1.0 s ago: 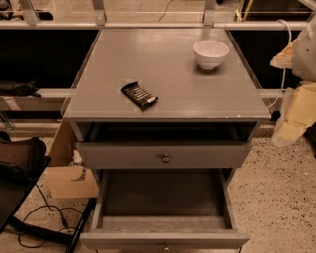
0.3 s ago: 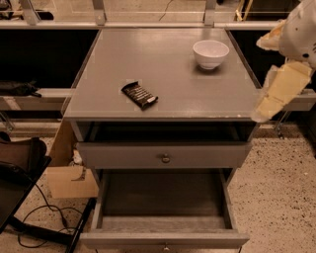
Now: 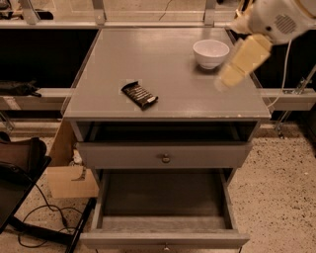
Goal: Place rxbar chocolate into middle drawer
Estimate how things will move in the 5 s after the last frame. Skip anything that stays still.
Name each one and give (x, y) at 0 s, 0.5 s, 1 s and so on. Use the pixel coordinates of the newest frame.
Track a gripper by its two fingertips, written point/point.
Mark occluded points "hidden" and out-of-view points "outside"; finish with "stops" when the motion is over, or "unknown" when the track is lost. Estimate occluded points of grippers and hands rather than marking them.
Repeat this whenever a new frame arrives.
robot gripper with yellow fingers: (220, 86)/(229, 27) (165, 57)/(191, 16) (113, 51)/(155, 30) (117, 59)/(157, 36) (122, 68)/(159, 42) (135, 79)/(167, 50) (130, 94)/(159, 63) (123, 106)/(151, 75) (118, 111)/(147, 84) (126, 101)/(139, 88) (129, 98)/(137, 89)

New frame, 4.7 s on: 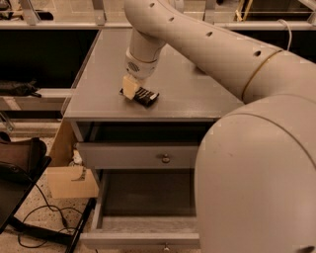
black rxbar chocolate bar: (140, 94) (140, 94) (153, 95) (179, 101) (210, 128) (222, 160) (199, 179) (179, 190) (176, 203) (175, 214) (173, 216)
robot gripper with yellow fingers: (129, 98)/(137, 89) (129, 97)/(137, 89) (142, 97)/(150, 89) (169, 100)/(175, 92) (203, 124)/(207, 117) (218, 154)/(221, 147) (195, 174)/(198, 167) (176, 186)/(179, 180) (173, 197)/(176, 192) (172, 208)/(176, 202) (169, 210)/(175, 202)

